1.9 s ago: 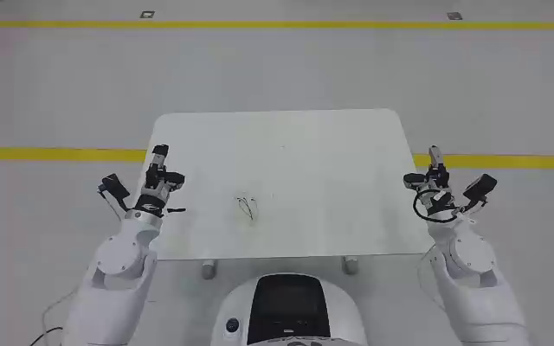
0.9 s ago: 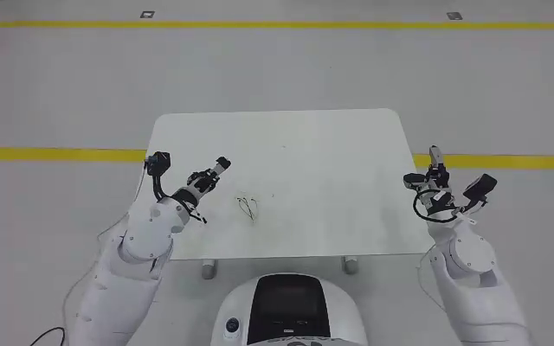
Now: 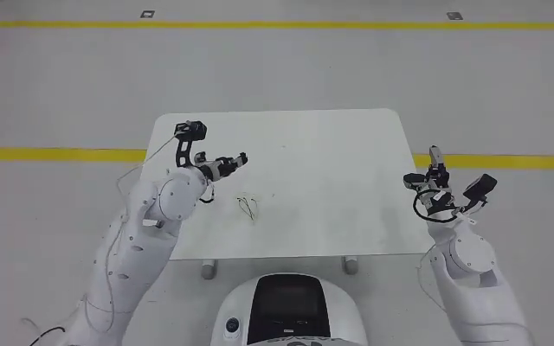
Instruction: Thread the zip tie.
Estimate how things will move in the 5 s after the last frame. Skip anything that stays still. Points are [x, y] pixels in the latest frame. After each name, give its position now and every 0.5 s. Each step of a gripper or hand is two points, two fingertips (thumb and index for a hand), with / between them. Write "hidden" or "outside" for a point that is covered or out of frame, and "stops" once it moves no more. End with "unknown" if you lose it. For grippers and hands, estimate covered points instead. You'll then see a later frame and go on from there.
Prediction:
robot's left gripper: [202, 161]/[247, 158] [205, 168]/[250, 168] [217, 170]/[263, 174] [216, 186]/[261, 186] [218, 195]/[263, 195] [220, 200]/[264, 196] [220, 199]/[264, 196] [217, 194]/[262, 192] [222, 202]/[266, 202] [227, 201]/[270, 199] [235, 200]/[257, 199]

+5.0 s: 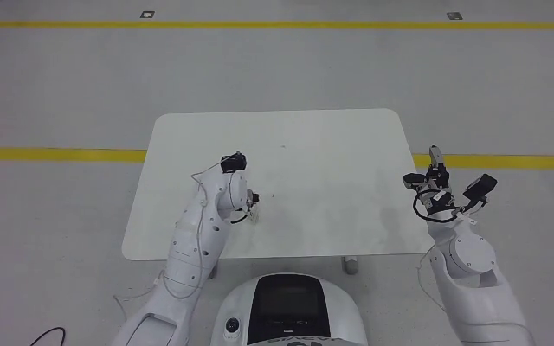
robot's left gripper: [235, 200]/[257, 199] [245, 203]/[246, 203] [240, 206]/[241, 206] [233, 207]/[233, 207] [242, 205]/[242, 205] [243, 204]/[244, 204] [245, 204]/[246, 204] [241, 207]/[247, 206] [241, 208]/[244, 207] stops

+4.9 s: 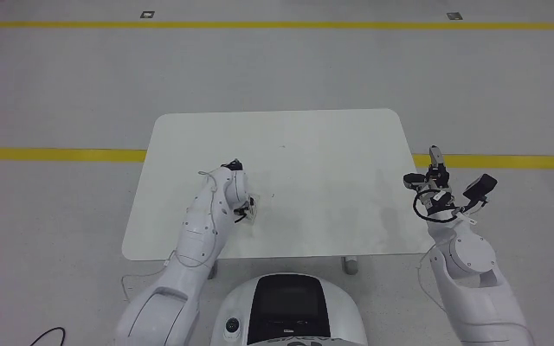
black zip tie: [245, 209] [247, 208] [246, 209] [245, 209] [244, 205] [237, 186] [230, 169] [224, 165] [223, 167] [232, 171] [234, 176]
robot's left gripper: [242, 207]/[242, 207] [236, 208]/[236, 208] [238, 206]/[238, 206] [241, 203]/[241, 203] [245, 204]/[245, 204] [234, 171]/[234, 171] [230, 166]/[230, 166] [223, 163]/[223, 163] [222, 164]/[222, 165] [232, 173]/[232, 173] [233, 175]/[234, 175]
robot's right gripper: [436, 145]/[410, 175] [436, 145]/[410, 175] [436, 145]/[410, 175] [436, 145]/[410, 175] [436, 145]/[410, 175] [436, 145]/[410, 175] [436, 145]/[410, 175] [358, 150]/[363, 179] [329, 154]/[344, 179] [284, 171]/[305, 193] [278, 174]/[297, 198]

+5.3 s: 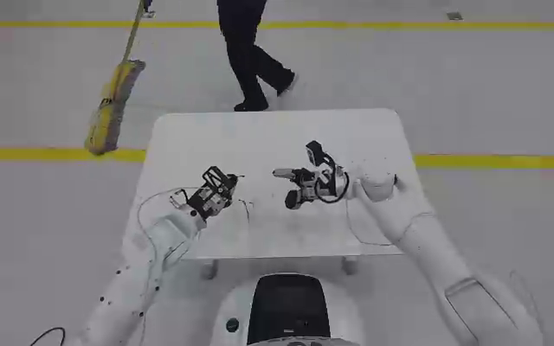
robot's right gripper: [274, 170]/[286, 202] [274, 168]/[284, 204] [259, 166]/[269, 207] [257, 166]/[268, 208] [255, 163]/[273, 197] [255, 160]/[269, 194] [252, 168]/[259, 189] [252, 172]/[255, 184] [249, 175]/[251, 181] stops

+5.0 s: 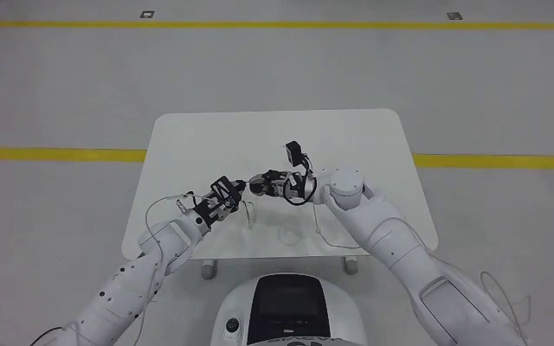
black zip tie: [242, 183] [245, 183] [250, 180] [257, 178] [264, 175] [262, 174] [260, 175] [256, 176] [248, 186] [244, 193] [241, 200]
robot's left gripper: [243, 182]/[243, 182] [243, 182]/[243, 182] [225, 166]/[254, 203] [221, 168]/[255, 201] [227, 176]/[258, 195] [232, 173]/[248, 168] [232, 188]/[230, 170] [234, 193]/[227, 174] [247, 199]/[235, 177] [250, 203]/[238, 181] [251, 201]/[232, 177]
robot's right gripper: [248, 179]/[249, 181] [250, 180]/[250, 181] [257, 177]/[257, 177] [264, 175]/[264, 176] [267, 174]/[267, 175] [268, 173]/[268, 173] [267, 175]/[267, 175] [264, 175]/[264, 176] [254, 188]/[254, 188] [250, 194]/[250, 194] [247, 196]/[247, 197]

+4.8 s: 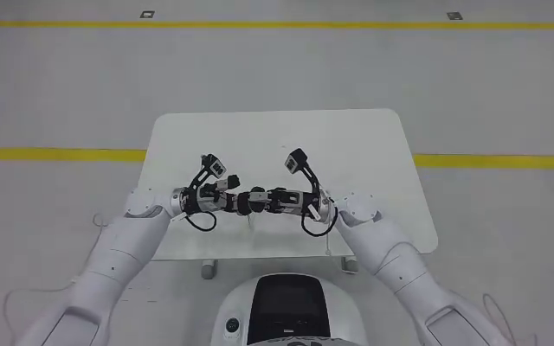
robot's left gripper: [253, 204]/[236, 180] [252, 205]/[235, 181] [250, 209]/[236, 187] [244, 211]/[232, 189] [247, 211]/[240, 195] [250, 211]/[247, 201] [252, 209]/[250, 204] stops
robot's right gripper: [248, 196]/[247, 197] [247, 200]/[247, 200] [249, 205]/[249, 206] [250, 208]/[250, 209] [250, 208]/[250, 208] [250, 207]/[250, 207] [252, 207]/[252, 207] [252, 207]/[252, 208] [251, 208]/[251, 209] [263, 192]/[263, 202] [277, 179]/[275, 205]

